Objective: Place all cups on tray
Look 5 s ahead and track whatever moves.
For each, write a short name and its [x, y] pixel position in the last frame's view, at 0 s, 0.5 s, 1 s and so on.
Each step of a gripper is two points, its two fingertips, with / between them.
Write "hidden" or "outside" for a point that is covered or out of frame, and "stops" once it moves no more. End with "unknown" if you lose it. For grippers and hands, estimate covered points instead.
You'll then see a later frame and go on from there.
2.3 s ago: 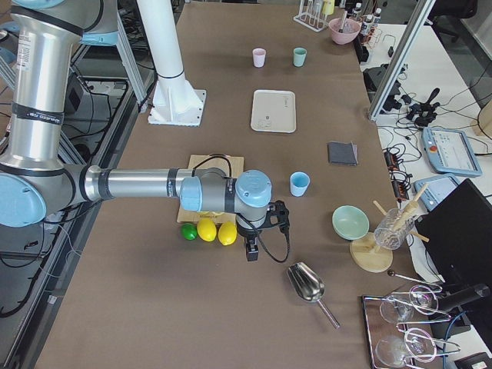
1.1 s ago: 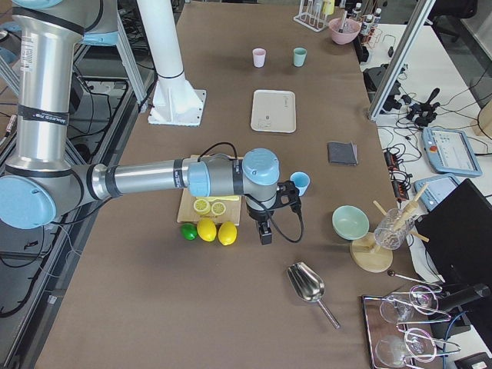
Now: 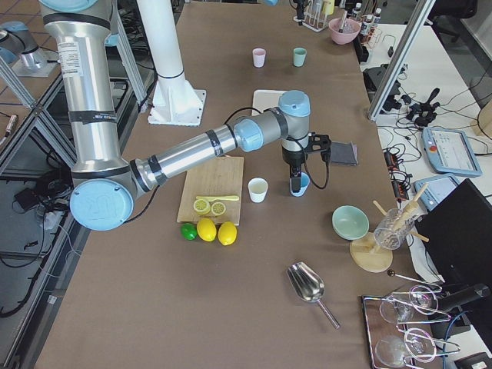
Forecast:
green cup: [300, 57] [300, 57] [299, 59] [297, 64] [294, 70] [291, 80] [288, 90] stops
white cup: [258, 190] [258, 190] [258, 190] [258, 190] [258, 190] [258, 190] [258, 190] [258, 190] [258, 190] [258, 190] [258, 169]
robot's left gripper: [301, 17]/[300, 23] [300, 39]/[298, 45] [297, 50]/[296, 53] [301, 52]/[301, 52] [293, 65]/[293, 65] [283, 83]/[283, 83] [286, 83]/[286, 84] [297, 63]/[297, 70] [301, 57]/[301, 64] stops
robot's right gripper: [295, 171]/[296, 192] [297, 166]/[297, 185] [297, 167]/[297, 186] [293, 171]/[293, 190] [280, 183]/[280, 204] [277, 186]/[276, 206] [275, 186]/[274, 206] [269, 185]/[267, 202] [260, 190]/[259, 203] [256, 194]/[255, 201] [260, 181]/[260, 182]

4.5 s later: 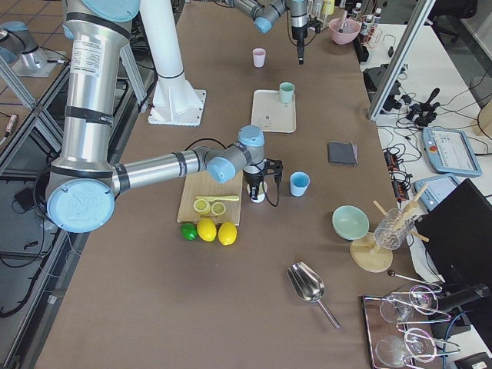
white cup: [258, 190] [258, 167] [259, 144] [260, 121] [259, 117] [259, 115] [259, 115] [259, 115] hidden hidden hidden
robot's left gripper: [301, 56]/[300, 64] [300, 56]/[300, 63] [302, 47]/[300, 55] [304, 39]/[301, 47] [303, 38]/[300, 46] [303, 38]/[300, 46] [291, 32]/[288, 40] [273, 34]/[270, 41] [263, 44]/[261, 51] [259, 53]/[257, 57] [261, 59]/[261, 60]
robot's right gripper: [256, 194]/[255, 200] [261, 178]/[261, 179] [270, 134]/[270, 135] [258, 120]/[258, 120] [256, 114]/[256, 115] [260, 109]/[257, 115] [278, 106]/[272, 120] [289, 122]/[286, 138] [290, 130]/[288, 146] [289, 135]/[287, 151] [289, 141]/[289, 158]

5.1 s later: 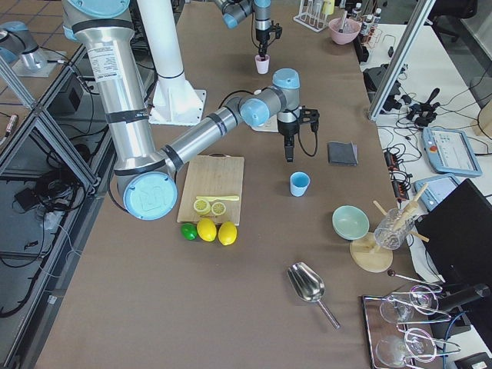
pink cup: [262, 64] [263, 75] [263, 85] [263, 88] [264, 90] [264, 90] [264, 90] [264, 90] hidden hidden hidden
blue cup: [299, 184] [299, 184] [299, 184] [299, 184] [299, 184] [299, 184] [299, 183] [297, 165] [292, 142] [285, 117] hidden
robot's left gripper: [262, 61]/[262, 62] [263, 74]/[262, 75] [263, 82]/[263, 83] [267, 76]/[266, 81] [281, 53]/[279, 61] [287, 45]/[284, 53] [289, 42]/[286, 51] [292, 38]/[289, 47] stops
robot's right gripper: [290, 144]/[290, 161] [293, 156]/[293, 173] [296, 164]/[297, 181] [296, 168]/[297, 185] [297, 175]/[298, 193] [297, 182]/[298, 200] [296, 186]/[297, 201] [296, 177]/[296, 178] [290, 137]/[290, 137] [282, 119]/[281, 120] [283, 111]/[279, 120]

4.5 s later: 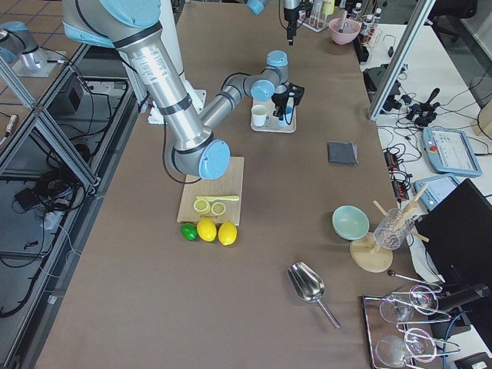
robot's left gripper: [293, 35]/[290, 44] [293, 35]/[290, 44] [298, 21]/[295, 31] outside outside outside outside outside outside stops
robot's right gripper: [281, 119]/[281, 119] [284, 110]/[280, 120] [295, 109]/[290, 124] [302, 149]/[301, 168] [282, 205]/[285, 229] [264, 229]/[264, 255] stops

